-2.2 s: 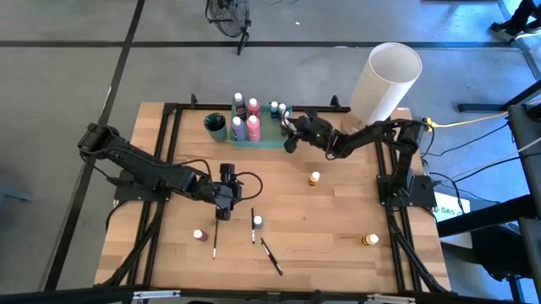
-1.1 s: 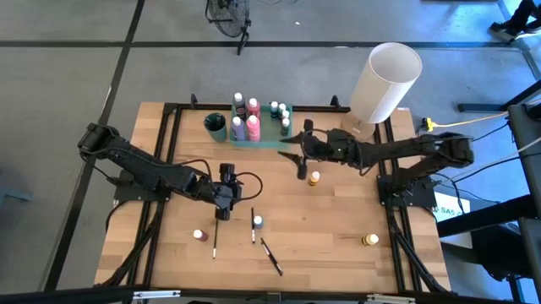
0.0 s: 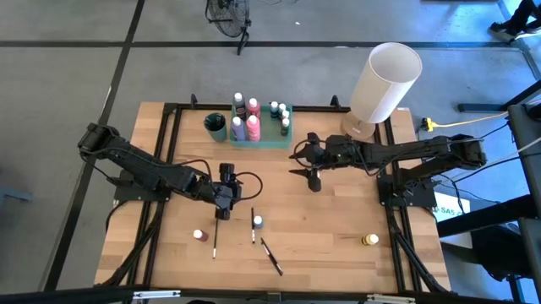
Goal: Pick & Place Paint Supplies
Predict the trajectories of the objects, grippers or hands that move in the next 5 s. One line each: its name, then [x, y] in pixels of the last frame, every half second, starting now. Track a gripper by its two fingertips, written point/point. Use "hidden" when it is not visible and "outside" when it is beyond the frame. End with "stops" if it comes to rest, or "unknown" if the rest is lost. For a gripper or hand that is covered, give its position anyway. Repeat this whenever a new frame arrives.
small orange paint bottle: hidden hidden [314, 179] [314, 179] [314, 179] [314, 179] [314, 179] [314, 179] [314, 179] [314, 175] [306, 168]
robot's right gripper: [289, 172]/[289, 159] [294, 173]/[294, 156] [314, 182]/[316, 167] [316, 182]/[318, 168] [315, 183]/[318, 169] [313, 184]/[316, 170] [312, 180]/[317, 166] [311, 180]/[315, 167] [311, 177]/[315, 165] [312, 174]/[314, 168] [304, 171]/[306, 164]

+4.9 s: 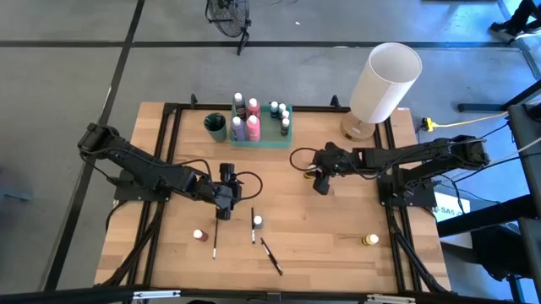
small orange paint bottle: [310, 173] [293, 153] [291, 142] [288, 133] [286, 127] stops
robot's right gripper: [307, 173]/[310, 166] [293, 155]/[296, 148] [292, 138]/[296, 132] [282, 134]/[286, 128] [280, 127]/[285, 122] [284, 127]/[290, 123] [284, 125]/[289, 121] [285, 123]/[291, 119] stops

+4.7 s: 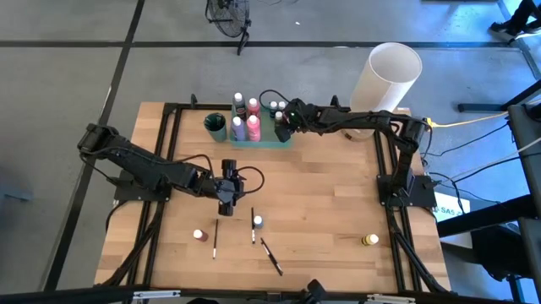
robot's left gripper: [246, 180]/[245, 194] [246, 180]/[245, 194] [246, 180]/[245, 194] [246, 182]/[244, 195] [245, 183]/[244, 197] [243, 185]/[242, 198] [240, 198]/[236, 211] [231, 203]/[233, 215] [245, 221]/[246, 231] [242, 217]/[243, 229] [229, 198]/[228, 211]
robot's right gripper: [284, 124]/[290, 119] [283, 123]/[291, 118] [282, 124]/[289, 118] [284, 122]/[291, 116] [288, 156]/[292, 148] [308, 206]/[310, 198] [294, 211]/[293, 200] [290, 208]/[289, 197] [290, 208]/[286, 197] [288, 208]/[284, 197] [285, 233]/[281, 223]

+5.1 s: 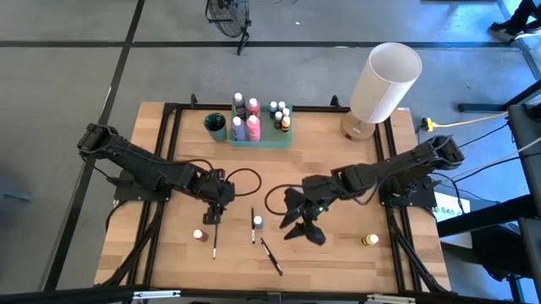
robot's left gripper: [228, 196]/[226, 209] [222, 172]/[220, 186] [211, 153]/[212, 169] [228, 178]/[223, 193] [237, 196]/[231, 211] [243, 234]/[235, 245] [260, 242]/[249, 251] [263, 254]/[251, 262] [266, 251]/[255, 261] stops
robot's right gripper: [285, 239]/[280, 229] [273, 261]/[270, 251] [265, 248]/[267, 238] [269, 250]/[271, 241] [285, 285]/[283, 275] outside outside outside outside stops

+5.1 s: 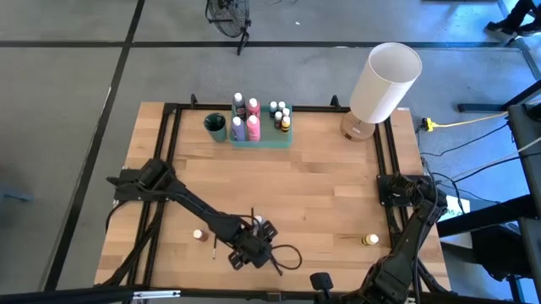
robot's left gripper: [268, 246]/[258, 255] [267, 244]/[257, 253] [266, 247]/[257, 256] [262, 249]/[255, 257] [264, 247]/[256, 255] [268, 246]/[261, 253] [264, 245]/[257, 253] [260, 245]/[253, 254] [260, 246]/[253, 255] [260, 249]/[253, 257] [258, 252]/[251, 261]

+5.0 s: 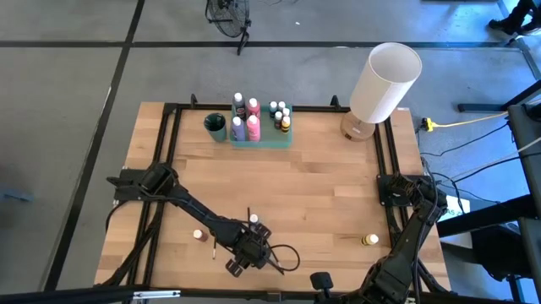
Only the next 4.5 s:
thick black paintbrush: [270, 261] [269, 261] [269, 262] [269, 262] [268, 262] [268, 263] [267, 263] [266, 259] [259, 256] [256, 252]
robot's left gripper: [258, 252]/[251, 261] [257, 253]/[250, 262] [253, 252]/[248, 260] [252, 252]/[248, 259] [253, 252]/[248, 258] [251, 255]/[251, 256] [251, 255]/[251, 255] [251, 249]/[251, 249] [246, 248]/[246, 248] [238, 237]/[238, 237]

